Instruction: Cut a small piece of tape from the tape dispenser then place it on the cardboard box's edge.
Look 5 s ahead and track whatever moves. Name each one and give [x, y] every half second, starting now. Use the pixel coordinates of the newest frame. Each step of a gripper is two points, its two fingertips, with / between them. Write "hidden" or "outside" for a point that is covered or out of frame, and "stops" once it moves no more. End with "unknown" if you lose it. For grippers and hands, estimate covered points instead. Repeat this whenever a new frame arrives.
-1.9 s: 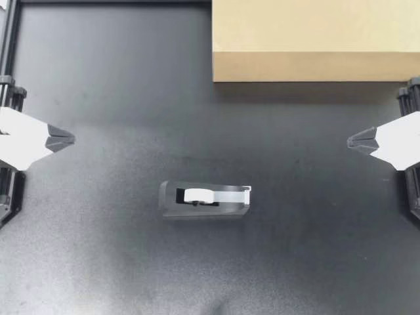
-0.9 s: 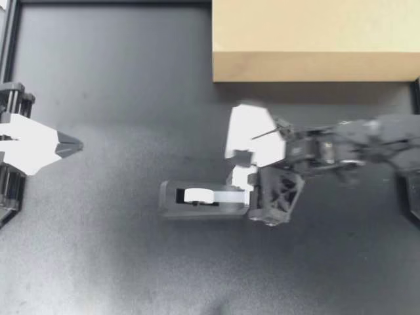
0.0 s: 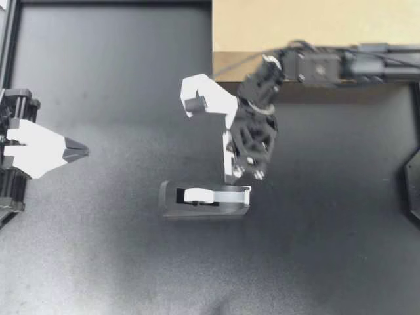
small piece of white tape: [233, 197] [233, 197] [233, 197] [234, 197] [234, 196] [248, 196] [263, 197] [260, 191] [249, 172] [238, 154] [223, 150]
robot's left gripper: [74, 151]/[74, 152] [77, 154]/[77, 155] [77, 154]/[77, 156] [77, 154]/[77, 156] [77, 154]/[77, 156] [77, 154]/[77, 156] [77, 154]/[77, 156] [77, 154]/[77, 156] [103, 157]/[103, 159] [147, 141]/[146, 173] [178, 139]/[179, 170]
robot's right gripper: [229, 178]/[229, 178] [227, 189]/[228, 175] [228, 198]/[229, 184] [230, 201]/[231, 191] [229, 196]/[229, 196] [245, 196]/[245, 195] [259, 195]/[260, 194] [262, 196]/[263, 195] [255, 167]/[255, 166] [238, 151]/[238, 150] [215, 147]/[215, 146]

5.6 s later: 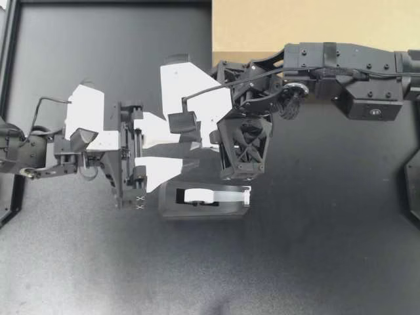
small piece of white tape: [205, 146] [207, 149] [207, 150] [205, 124] [207, 73] [213, 50] [215, 48] stops
robot's left gripper: [184, 138]/[186, 168] [186, 153]/[186, 153] [186, 153]/[186, 153] [186, 146]/[186, 146] [189, 70]/[189, 70] [201, 57]/[201, 57] [202, 56]/[202, 56] [201, 55]/[201, 55] [201, 55]/[201, 55] [188, 58]/[202, 60] [179, 94]/[188, 111]
robot's right gripper: [204, 143]/[204, 142] [206, 144]/[206, 143] [208, 157]/[207, 138] [221, 143]/[220, 112] [252, 71]/[259, 49] [245, 35]/[246, 33] [227, 42]/[228, 40] [225, 40]/[225, 38] [218, 34]/[219, 33] [217, 21]/[217, 19] [222, 70]/[222, 68]

